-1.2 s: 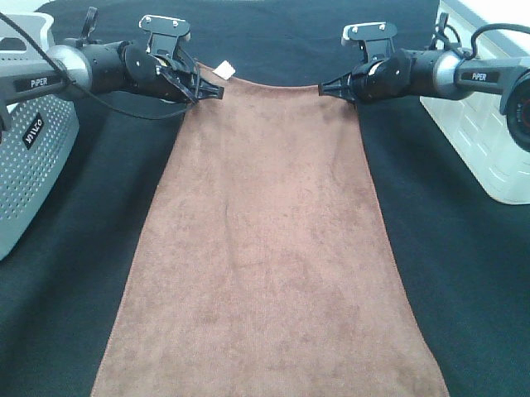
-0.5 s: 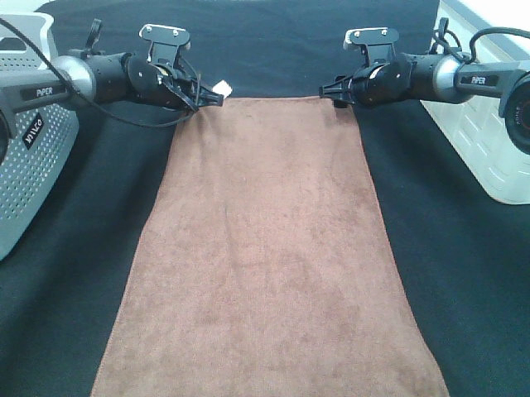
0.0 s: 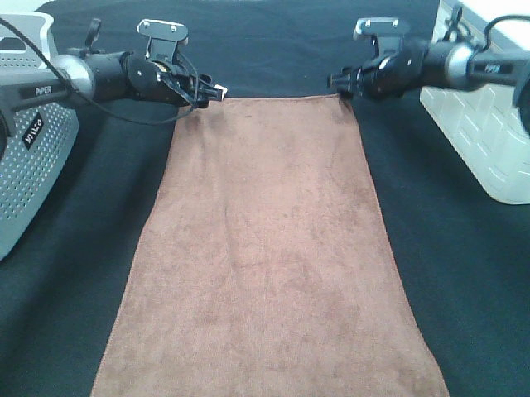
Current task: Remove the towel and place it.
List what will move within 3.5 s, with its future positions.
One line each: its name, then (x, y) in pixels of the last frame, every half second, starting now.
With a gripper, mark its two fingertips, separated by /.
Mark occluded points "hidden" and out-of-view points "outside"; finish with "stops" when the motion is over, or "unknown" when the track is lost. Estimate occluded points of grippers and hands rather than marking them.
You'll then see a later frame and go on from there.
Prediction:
left gripper: (220, 98)/(220, 90) (205, 73)/(157, 63) outside outside outside outside outside outside
right gripper: (330, 81)/(344, 95) (351, 58)/(396, 60) outside outside outside outside outside outside

